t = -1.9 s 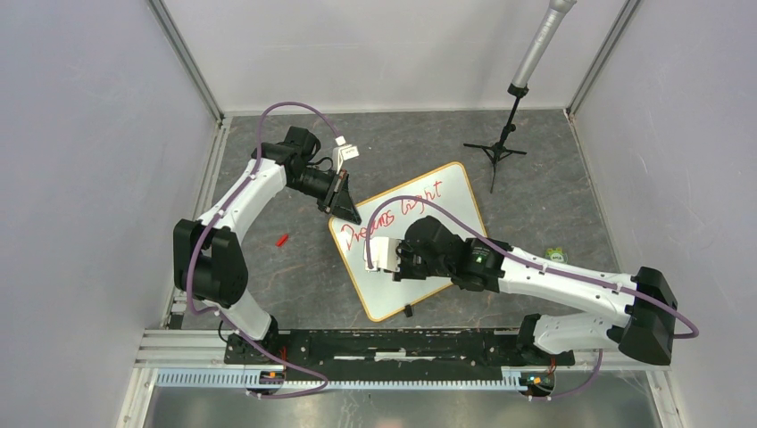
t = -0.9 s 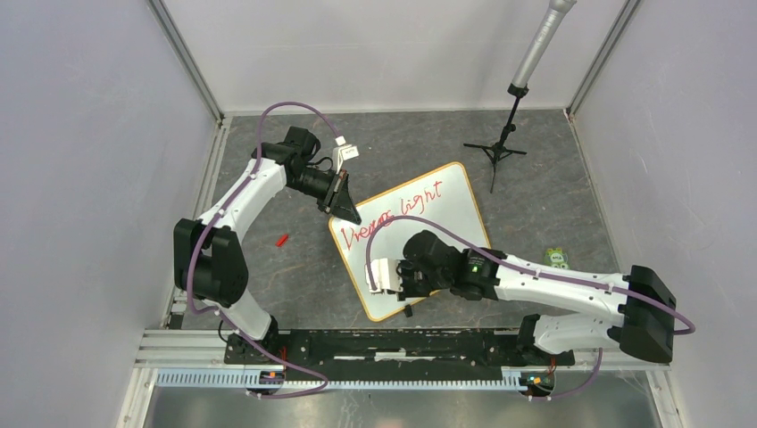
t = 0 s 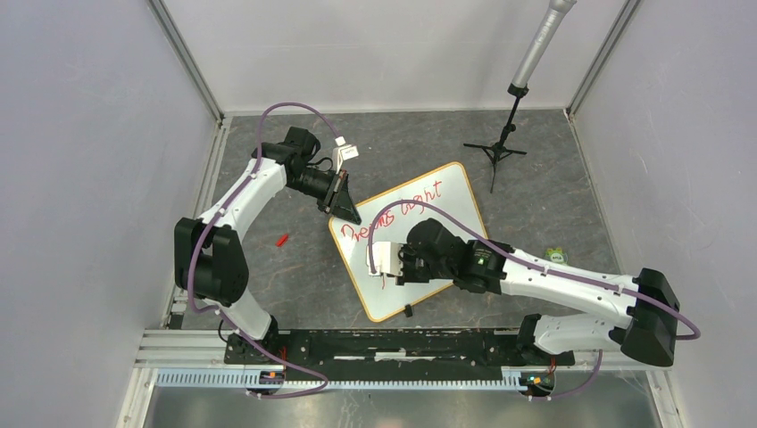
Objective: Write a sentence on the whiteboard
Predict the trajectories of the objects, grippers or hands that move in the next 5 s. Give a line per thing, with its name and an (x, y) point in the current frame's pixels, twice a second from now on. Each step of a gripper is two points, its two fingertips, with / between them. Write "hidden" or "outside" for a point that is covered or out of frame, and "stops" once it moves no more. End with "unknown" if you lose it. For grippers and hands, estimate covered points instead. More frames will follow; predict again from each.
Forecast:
white marker pen: (386, 274) (388, 271) (391, 275) (389, 278) (399, 271) (408, 265) stops

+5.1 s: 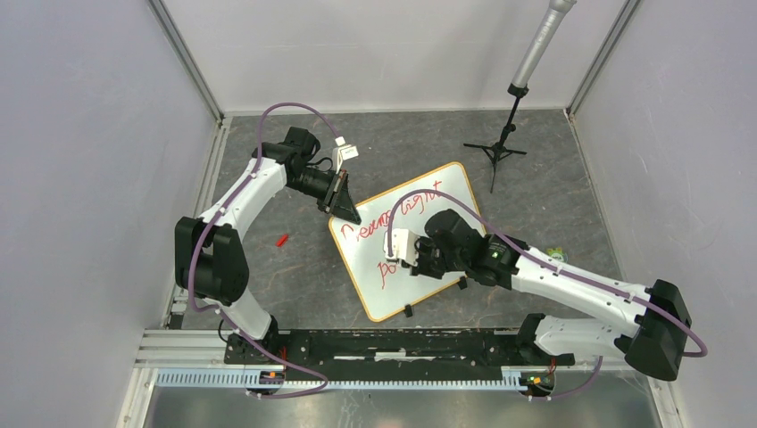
white marker pen: (403, 262) (404, 265) (407, 251) (408, 254) (411, 249) (413, 246) (413, 248) (414, 250) (417, 255) (420, 254) (423, 250)
robot's right gripper: (410, 263)/(410, 261) (413, 266)/(413, 263) (415, 248)/(415, 246) (415, 257)/(416, 255) (421, 262)/(421, 260) (419, 244)/(420, 242) (426, 258)/(426, 256) (422, 252)/(423, 250) (426, 250)/(427, 248) (429, 257)/(430, 255) (434, 243)/(435, 241)

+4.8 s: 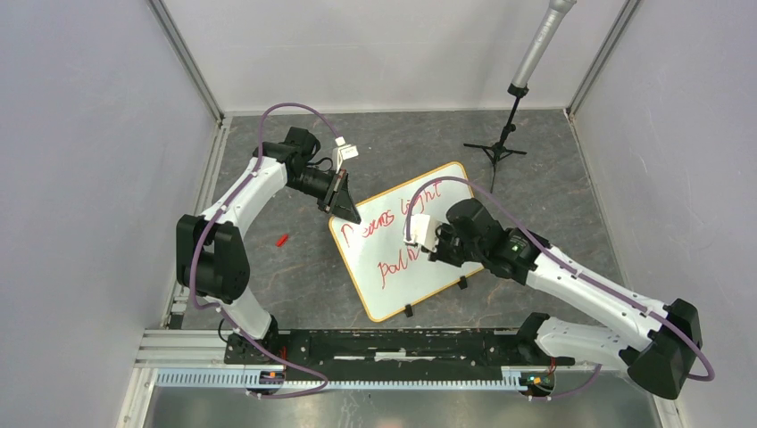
white marker pen: (422, 249) (423, 250) (424, 251) (422, 256) (414, 260) (406, 257) (405, 255) (408, 255) (419, 251) (425, 254) (426, 252)
robot's right gripper: (433, 248)/(433, 246) (432, 244)/(432, 242) (436, 251)/(436, 249) (435, 258)/(436, 255) (418, 258)/(418, 255) (411, 258)/(411, 255) (412, 254)/(413, 251) (418, 252)/(419, 250) (428, 247)/(429, 245) (444, 254)/(445, 251) (445, 251)/(445, 249)

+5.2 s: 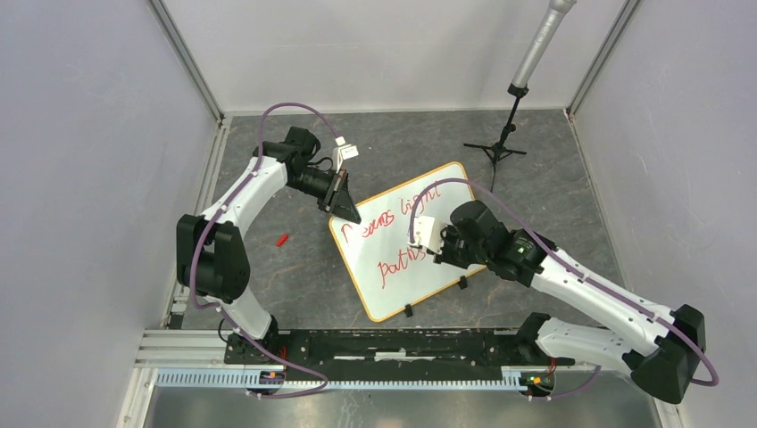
white marker pen: (426, 251) (430, 251) (427, 229) (428, 212) (426, 206) (424, 201) (418, 206) (409, 218) (397, 231) stops
red marker cap: (282, 240) (282, 240) (282, 240) (282, 240) (285, 229) (288, 218) (313, 218) (355, 228) (364, 234) (367, 236) (369, 239)
robot's left gripper: (360, 221)/(361, 221) (320, 183)/(332, 188) (262, 235)/(276, 238) (269, 239)/(281, 244) (278, 243)/(285, 248) (289, 245)/(289, 245) (298, 179)/(298, 179) (353, 227)/(353, 227) (362, 235)/(362, 235) (364, 238)/(364, 238) (368, 241)/(368, 241)
robot's right gripper: (439, 250)/(440, 248) (430, 249)/(430, 247) (427, 227)/(427, 225) (428, 209)/(429, 207) (428, 205)/(429, 203) (428, 196)/(429, 194) (424, 196)/(425, 194) (410, 216)/(410, 214) (402, 228)/(402, 227) stops

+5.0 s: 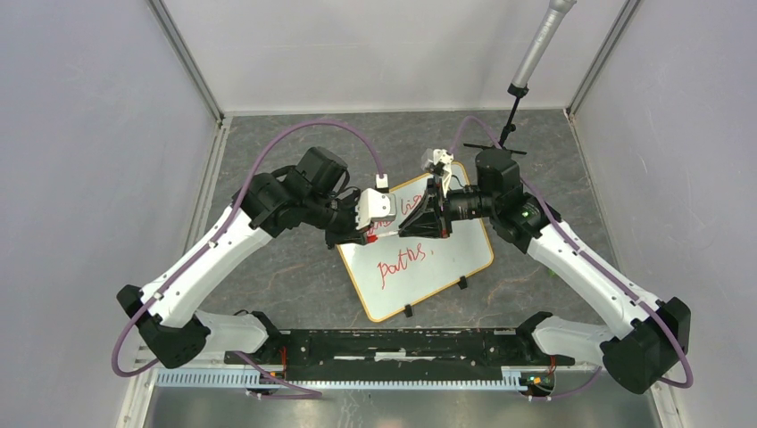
white marker pen: (395, 233) (400, 234) (397, 229) (388, 228) (387, 228) (393, 231) (395, 233) (392, 220) (363, 177) (298, 175) (290, 213)
red marker cap: (369, 239) (376, 239) (373, 234) (370, 233) (368, 233) (373, 236) (375, 236) (371, 228) (340, 193) (284, 192) (279, 227)
robot's left gripper: (368, 241)/(368, 241) (376, 240)/(376, 240) (373, 215)/(377, 235) (349, 221)/(356, 244) (364, 231)/(367, 252) (374, 245)/(374, 247) (374, 246)/(375, 248) (373, 247)/(374, 250) (350, 203)/(351, 205) (280, 201)/(282, 201) (276, 243)/(278, 244)
robot's right gripper: (400, 229)/(400, 228) (394, 233)/(394, 231) (395, 228)/(396, 227) (396, 225)/(397, 223) (395, 225)/(395, 223) (393, 230)/(393, 229) (393, 231)/(393, 230) (392, 230)/(392, 229) (424, 177)/(434, 149) (442, 199)/(456, 170) (450, 215)/(466, 186)

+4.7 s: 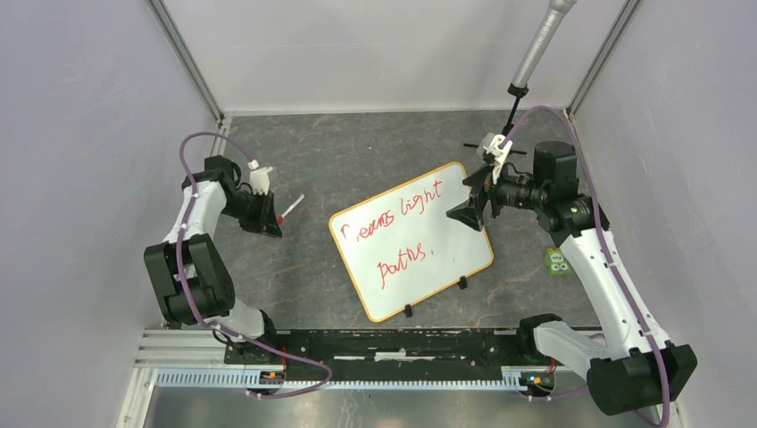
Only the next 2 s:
white marker pen: (291, 208) (289, 218) (289, 224) (289, 227) (287, 229)
red marker cap: (279, 221) (279, 232) (281, 239) stops
robot's left gripper: (278, 234)/(280, 234) (275, 248)/(277, 249) (275, 251)/(281, 253) (264, 240)/(288, 247) (252, 184)/(280, 192)
robot's right gripper: (448, 211)/(463, 181) (450, 217)/(466, 188) (451, 217)/(467, 189) (455, 217)/(473, 188) (479, 190)/(504, 165)

